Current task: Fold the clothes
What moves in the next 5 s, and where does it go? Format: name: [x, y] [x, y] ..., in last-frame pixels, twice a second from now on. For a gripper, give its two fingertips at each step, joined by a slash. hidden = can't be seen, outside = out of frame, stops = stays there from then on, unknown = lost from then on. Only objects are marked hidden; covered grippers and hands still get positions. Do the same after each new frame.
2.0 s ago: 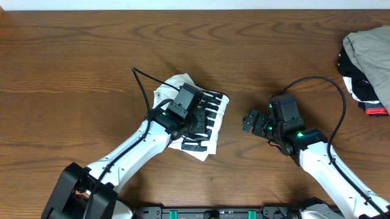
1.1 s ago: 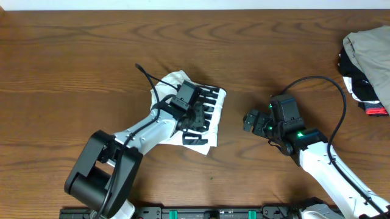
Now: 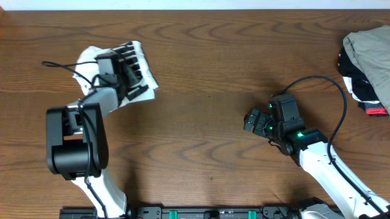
white T-shirt with black lettering: [115, 75] [102, 61] [92, 52] [81, 53] [82, 51] [85, 49] [85, 49] [85, 49] [85, 49] [86, 48] [87, 46]
robot's left gripper: [125, 75]/[125, 74] [115, 54]/[115, 54] [109, 44]/[111, 44] [85, 49]/[85, 49] [88, 41]/[88, 40] [94, 23]/[94, 22] [69, 35]/[70, 35] [79, 66]/[80, 66] [79, 65]/[80, 65] [85, 69]/[86, 69] [93, 66]/[93, 65]

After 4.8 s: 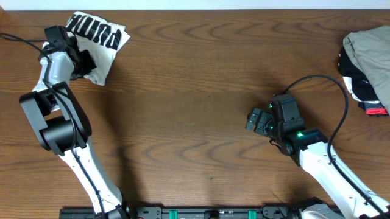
robot's left gripper: [89, 68]/[89, 67] [99, 59]/[99, 59] [101, 55]/[101, 54] [101, 55]/[101, 54] [102, 54]/[102, 54] [74, 29]/[81, 22] [61, 28]/[71, 22] [61, 44]/[71, 39] [63, 49]/[74, 43] [50, 39]/[73, 26] [37, 20]/[70, 6]

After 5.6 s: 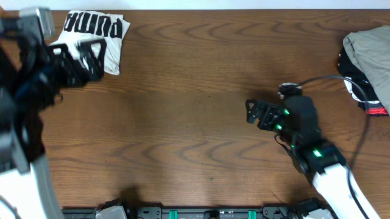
robot's left gripper: [69, 46]/[106, 44] [83, 88]/[125, 97] [102, 119]/[144, 138] stops
robot's right gripper: [248, 100]/[274, 106] [286, 114]/[316, 117] [303, 121]/[334, 125] [346, 129]/[383, 145] [345, 133]/[384, 150] [334, 152]/[375, 168] [331, 149]/[370, 163] [312, 125]/[350, 132] [294, 119]/[328, 118] [291, 117]/[323, 114] [285, 122]/[316, 121]

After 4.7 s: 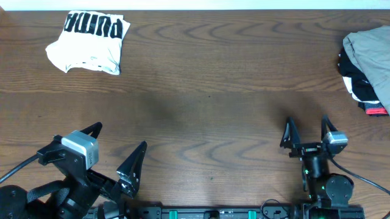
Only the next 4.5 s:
robot's left gripper: [103, 121]/[145, 140] [103, 121]/[145, 140] [103, 121]/[145, 140] [103, 121]/[145, 140] [118, 124]/[154, 142] [113, 117]/[141, 119] [115, 124]/[139, 120] [107, 126]/[135, 120] stops

